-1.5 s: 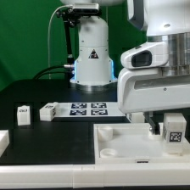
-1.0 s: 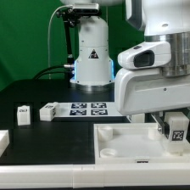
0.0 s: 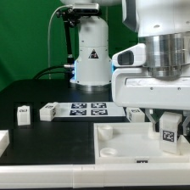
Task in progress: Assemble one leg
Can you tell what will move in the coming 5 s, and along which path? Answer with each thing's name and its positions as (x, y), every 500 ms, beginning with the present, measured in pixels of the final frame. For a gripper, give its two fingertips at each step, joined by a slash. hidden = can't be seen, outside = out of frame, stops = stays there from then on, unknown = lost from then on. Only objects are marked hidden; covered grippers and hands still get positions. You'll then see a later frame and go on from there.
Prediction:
white table leg with tags: (170, 134) (172, 134) (173, 134) (174, 135) (174, 135) (174, 135) (174, 135) (172, 135) (170, 135) (171, 136) (174, 136)
gripper: (163, 132)/(180, 133) (166, 131)/(178, 135) (174, 129)/(183, 135) (165, 129)/outside (159, 132)/outside (156, 137)/outside (166, 135)/(181, 133) (165, 135)/(181, 134) (163, 133)/(179, 136) (168, 132)/(177, 138) (164, 131)/(184, 139)

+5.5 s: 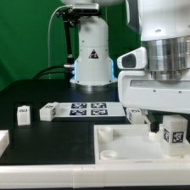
gripper: (157, 133)/outside (155, 136)/outside (162, 136)/(183, 133) (164, 135)/(181, 134) (164, 134)/(179, 136) (168, 133)/(176, 138) (164, 131)/(181, 140) (154, 134)/outside (155, 137)/outside (156, 138)/(188, 133) (164, 136)/(181, 135)

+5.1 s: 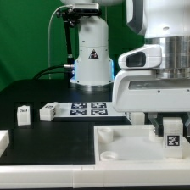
gripper: (164, 136)/(181, 135) (167, 134)/(182, 137) (176, 132)/(183, 138) (173, 130)/(188, 141) (165, 132)/outside (159, 135)/outside (158, 137)/outside (167, 137)/(184, 136) (166, 136)/(183, 138) (170, 134)/(179, 140) (174, 134)/(175, 140)

